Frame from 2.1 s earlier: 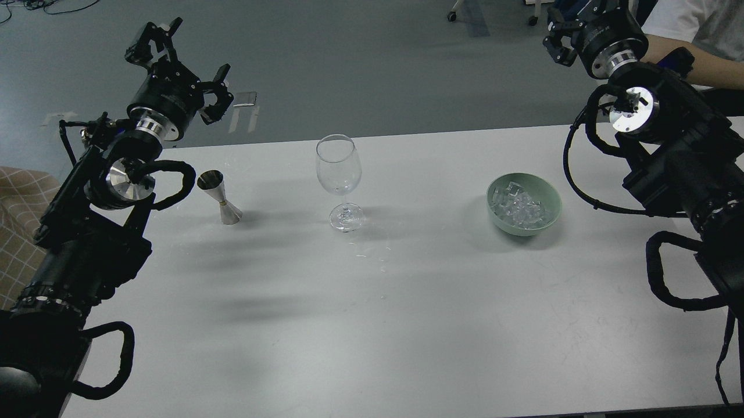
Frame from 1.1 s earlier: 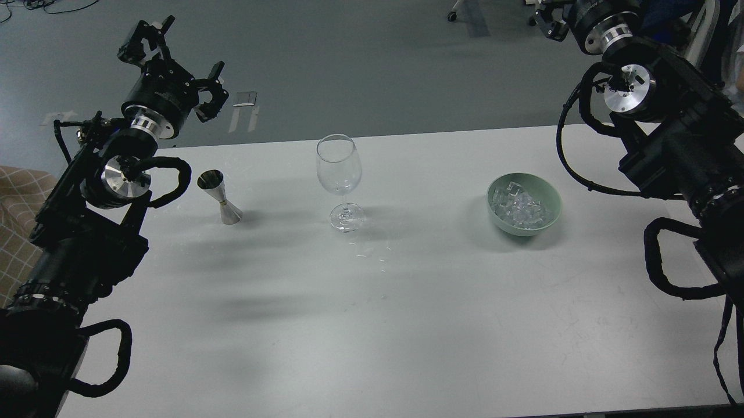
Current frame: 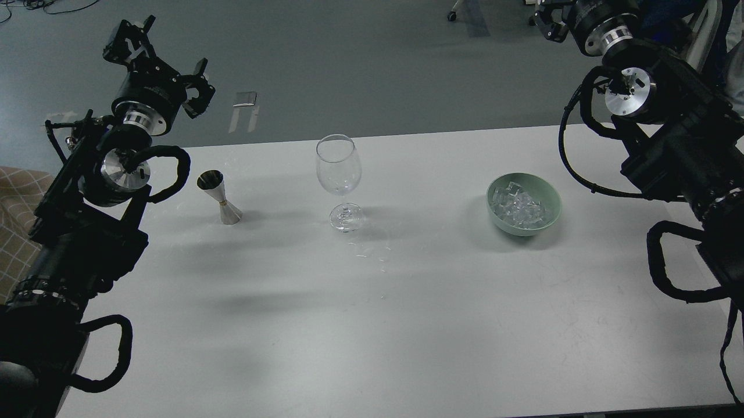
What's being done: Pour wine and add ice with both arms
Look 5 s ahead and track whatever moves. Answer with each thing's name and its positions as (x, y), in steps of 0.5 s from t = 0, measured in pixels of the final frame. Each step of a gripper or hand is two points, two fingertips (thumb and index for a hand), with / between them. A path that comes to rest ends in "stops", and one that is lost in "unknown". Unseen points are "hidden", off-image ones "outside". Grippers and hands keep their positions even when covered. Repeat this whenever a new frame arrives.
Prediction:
steel jigger: (220, 197) (220, 197) (220, 197) (220, 197) (220, 197) (220, 197) (220, 197) (219, 197) (217, 192) (213, 175) (234, 147)
left robot hand: (206, 59)/(153, 16) (202, 48)/(145, 8) (206, 97)/(145, 60) (198, 179)/(143, 161) (219, 206)/(181, 200) (226, 213)/(194, 208) (230, 203)/(199, 199) (232, 188)/(202, 189) (228, 180)/(204, 187) (224, 171)/(205, 177) (245, 144)/(226, 148)
right robot hand: (536, 3)/(570, 0) (529, 1)/(563, 0) (536, 4)/(573, 0) (551, 6)/(593, 0) (571, 7)/(614, 0) (570, 8)/(614, 0) (570, 11)/(615, 0) (573, 12)/(619, 0) (572, 10)/(619, 0) (574, 10)/(621, 0) (577, 14)/(625, 0)
robot's left gripper: (153, 20)/(202, 59) (141, 11)/(195, 47) (131, 41)/(191, 78) (143, 171)/(186, 183) (182, 205)/(213, 210) (195, 210)/(225, 214) (199, 198)/(228, 202) (202, 186)/(230, 189) (211, 178)/(223, 179) (210, 170)/(221, 171) (212, 124)/(218, 124)
robot's right gripper: outside outside outside outside/(546, 7) outside/(575, 4) outside/(573, 6) stops

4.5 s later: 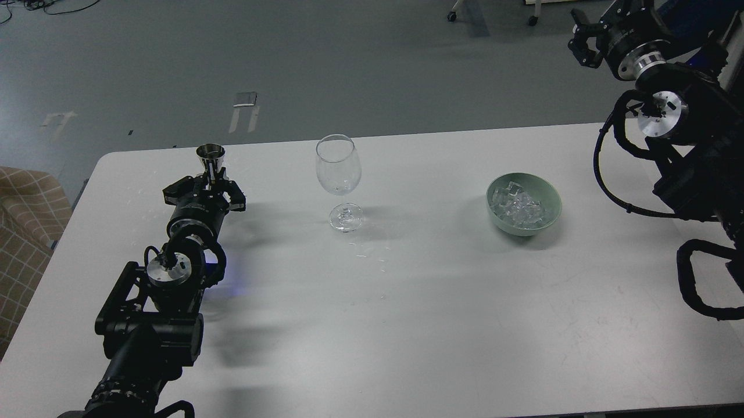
steel jigger: (213, 173) (236, 144) (258, 115) (280, 113) (291, 111) (300, 110) (300, 111) (294, 109) (294, 108) (295, 107) (289, 103)
left robot hand: (223, 170)/(205, 175) (247, 141)/(229, 145) (271, 113)/(252, 115) (292, 114)/(273, 112) (303, 117)/(282, 110) (313, 119)/(291, 108) (312, 121)/(291, 106) (305, 120)/(286, 102) (303, 121)/(289, 99) (301, 119)/(295, 92) (294, 116)/(290, 87)
right robot hand: (574, 10)/(621, 0) (578, 15)/(625, 0) (581, 19)/(629, 0) (582, 24)/(632, 0) (582, 25)/(633, 0) (582, 26)/(634, 0) (581, 24)/(632, 0) (579, 21)/(629, 0) (577, 17)/(627, 0) (574, 8)/(620, 0) (574, 1)/(617, 0)
robot's left gripper: (210, 167)/(221, 168) (212, 122)/(218, 122) (257, 105)/(263, 106) (285, 102)/(290, 104) (304, 100)/(308, 103) (306, 101)/(309, 104) (308, 102)/(312, 105) (302, 97)/(305, 100) (298, 96)/(301, 99) (303, 92)/(306, 96) (291, 86)/(294, 90)
robot's right gripper: outside/(576, 10) outside/(577, 10) outside/(583, 16) outside/(584, 25) outside/(585, 25) outside/(584, 26) outside/(582, 23) outside/(581, 22) outside/(578, 16) outside/(575, 4) outside

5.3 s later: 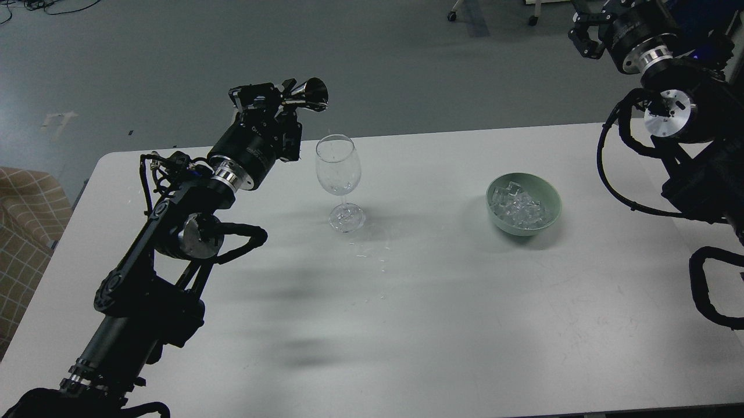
steel jigger: (289, 100) (288, 98) (290, 90) (292, 82) (293, 76) (266, 111) (239, 146) (224, 184) stops
left robot hand: (294, 113)/(292, 82) (291, 111)/(291, 81) (290, 104)/(294, 72) (289, 96)/(298, 64) (288, 91)/(302, 56) (267, 119)/(269, 99) (246, 147)/(236, 142) (236, 178)/(217, 185) (233, 176)/(215, 182) (233, 171)/(211, 177) (236, 166)/(209, 173)
right robot hand: (575, 1)/(617, 0) (582, 1)/(622, 0) (584, 2)/(624, 0) (586, 3)/(625, 0) (586, 3)/(627, 0) (588, 9)/(633, 0) (590, 15)/(640, 0) (592, 24)/(646, 0) (596, 37)/(653, 4) (594, 43)/(651, 5) (594, 46)/(651, 6)
robot's left gripper: (294, 84)/(297, 88) (293, 83)/(295, 87) (291, 74)/(293, 78) (303, 67)/(303, 71) (300, 57)/(300, 61) (283, 36)/(284, 40) (190, 89)/(194, 91) (226, 178)/(230, 178) (221, 175)/(228, 176) (214, 168)/(232, 171) (214, 161)/(235, 164)
robot's right gripper: outside outside outside outside outside outside outside/(595, 8) outside/(595, 24) outside/(598, 37) outside/(596, 44) outside/(596, 46)

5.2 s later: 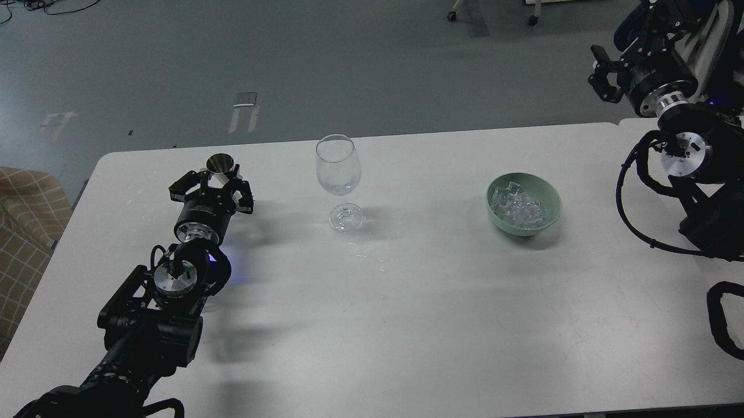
left robot hand: (237, 165)/(208, 172) (241, 164)/(210, 161) (241, 161)/(210, 155) (246, 155)/(207, 148) (245, 129)/(196, 116) (227, 88)/(170, 63) (222, 72)/(164, 41) (231, 80)/(175, 48) (234, 92)/(178, 61) (235, 97)/(180, 66) (236, 99)/(180, 68)
right robot hand: (594, 46)/(651, 6) (594, 50)/(649, 7) (594, 50)/(649, 7) (594, 48)/(649, 7) (601, 39)/(652, 5) (622, 15)/(663, 1) (618, 22)/(640, 21) (583, 78)/(559, 85) (547, 149)/(507, 168) (533, 170)/(498, 191) (527, 182)/(497, 201)
robot's left gripper: (213, 162)/(235, 166) (212, 161)/(238, 165) (211, 157)/(238, 162) (205, 153)/(244, 161) (202, 126)/(251, 136) (161, 61)/(217, 81) (167, 47)/(220, 77) (176, 52)/(228, 82) (178, 66)/(229, 94) (180, 69)/(231, 96) (180, 71)/(231, 99)
robot's right gripper: outside/(596, 46) (639, 1)/(596, 50) (639, 0)/(596, 49) (639, 1)/(596, 50) (641, 0)/(597, 49) outside/(610, 16) outside/(606, 11) (539, 68)/(574, 74) (505, 181)/(540, 162) (496, 196)/(525, 179) (499, 205)/(527, 188)

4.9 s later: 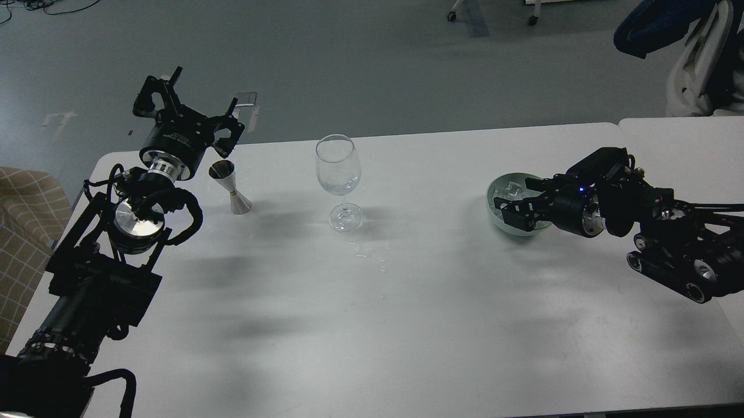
clear ice cube: (521, 197) (521, 197) (521, 197) (523, 194) (522, 183) (498, 102) (388, 97) (349, 128) (344, 155) (340, 183) (339, 187)
left robot hand: (236, 99)/(180, 67) (236, 99)/(180, 69) (235, 99)/(179, 69) (235, 99)/(180, 69) (235, 99)/(179, 69) (234, 98)/(178, 67) (227, 98)/(171, 67) (224, 97)/(168, 66) (226, 98)/(171, 67) (229, 100)/(174, 68) (230, 87)/(171, 55)
right robot hand: (527, 182)/(495, 202) (531, 182)/(503, 199) (531, 188)/(506, 204) (529, 187)/(513, 198) (526, 176)/(513, 185) (503, 94)/(488, 102) (393, 88)/(377, 96) (356, 103)/(338, 111) (360, 88)/(335, 94) (364, 72)/(332, 78) outside
robot's left gripper: (180, 71)/(231, 99) (180, 72)/(231, 99) (179, 72)/(230, 99) (180, 72)/(231, 100) (179, 72)/(230, 99) (178, 71)/(229, 98) (167, 70)/(219, 98) (170, 70)/(221, 97) (167, 69)/(219, 96) (172, 72)/(223, 99) (168, 59)/(222, 87)
robot's right gripper: (497, 206)/(526, 188) (505, 203)/(530, 188) (509, 208)/(530, 195) (515, 202)/(526, 195) (517, 194)/(525, 189) (487, 101)/(495, 97) (351, 106)/(360, 101) (336, 126)/(345, 121) (324, 133)/(340, 125) (320, 120)/(359, 105) (337, 23)/(377, 23)

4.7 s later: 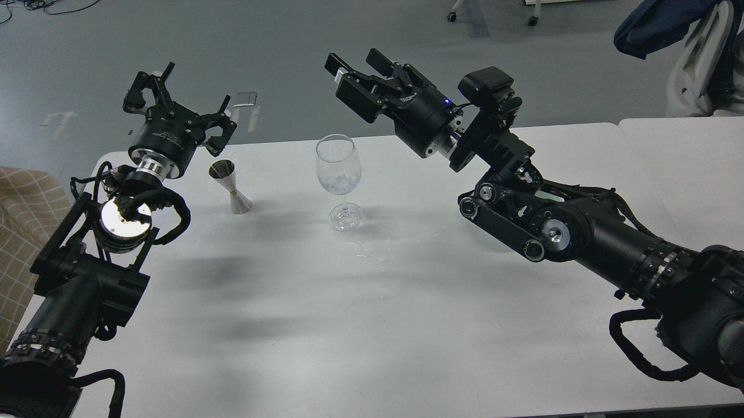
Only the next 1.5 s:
left robot hand: (229, 95)/(172, 63) (231, 79)/(170, 47) (234, 64)/(170, 33) (242, 85)/(185, 53)
right robot hand: (371, 53)/(329, 58) outside outside (484, 6)/(512, 0)
robot's left gripper: (172, 67)/(224, 97) (166, 48)/(222, 77) (173, 38)/(231, 65) (185, 64)/(237, 91)
robot's right gripper: (327, 67)/(368, 61) outside outside outside

